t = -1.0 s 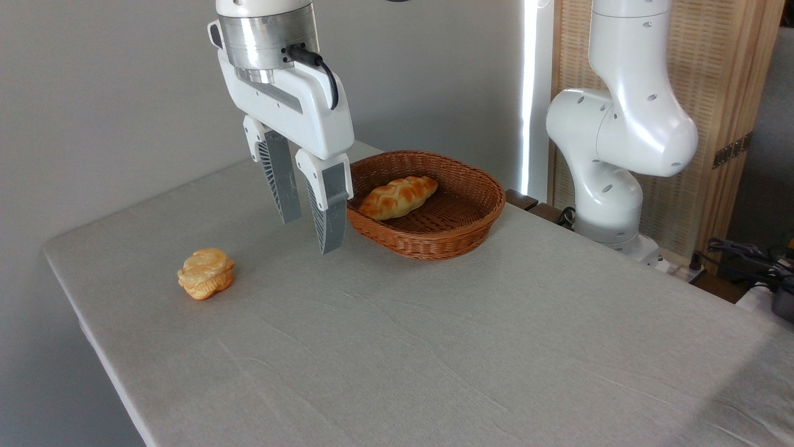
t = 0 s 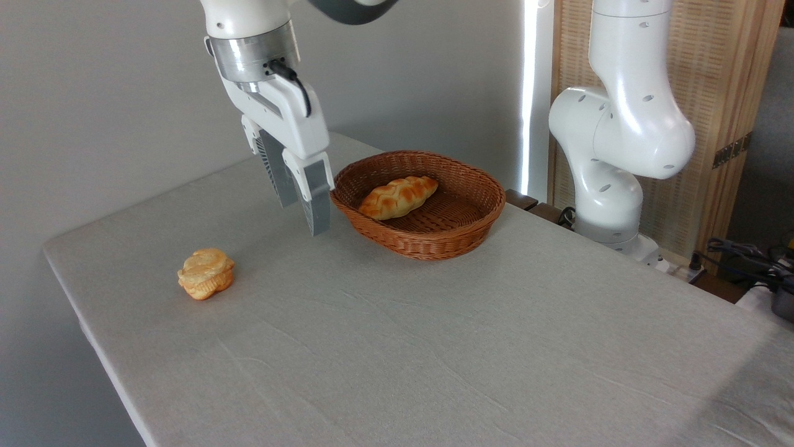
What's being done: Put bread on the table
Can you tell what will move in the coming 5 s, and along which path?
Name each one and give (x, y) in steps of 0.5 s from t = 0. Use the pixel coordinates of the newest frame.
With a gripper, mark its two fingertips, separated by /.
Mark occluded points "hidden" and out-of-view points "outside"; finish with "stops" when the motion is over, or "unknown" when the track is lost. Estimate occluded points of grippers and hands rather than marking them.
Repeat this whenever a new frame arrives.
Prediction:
braided bread loaf: (398, 199) (398, 199) (398, 199) (398, 199) (398, 199) (398, 199) (377, 173) (334, 207) (292, 266) (272, 295) (275, 315)
robot gripper: (288, 206)/(319, 233) (319, 161)/(342, 186) (367, 158)/(388, 181) (378, 185)/(399, 206) (380, 191)/(399, 209) (382, 197)/(398, 212) (363, 169)/(377, 182) (323, 202)/(336, 215) (281, 261)/(296, 277) (260, 286)/(279, 304) (259, 286)/(287, 310)

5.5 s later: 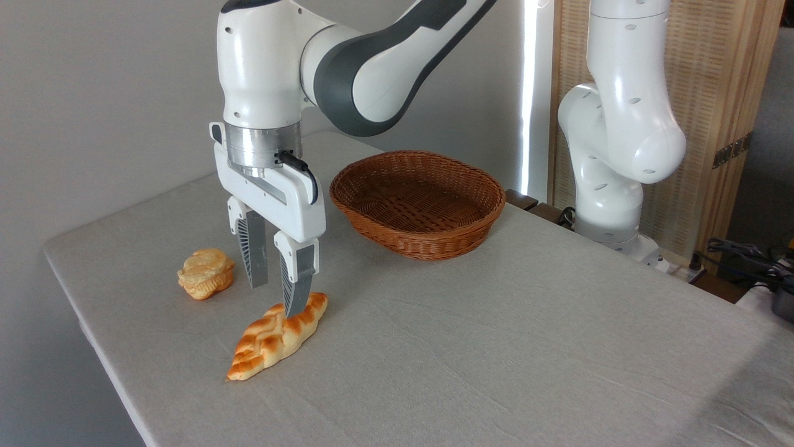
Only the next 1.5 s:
robot gripper: (258, 286)/(294, 317) (254, 246)/(292, 274) (267, 221)/(309, 247) (275, 217)/(320, 242)

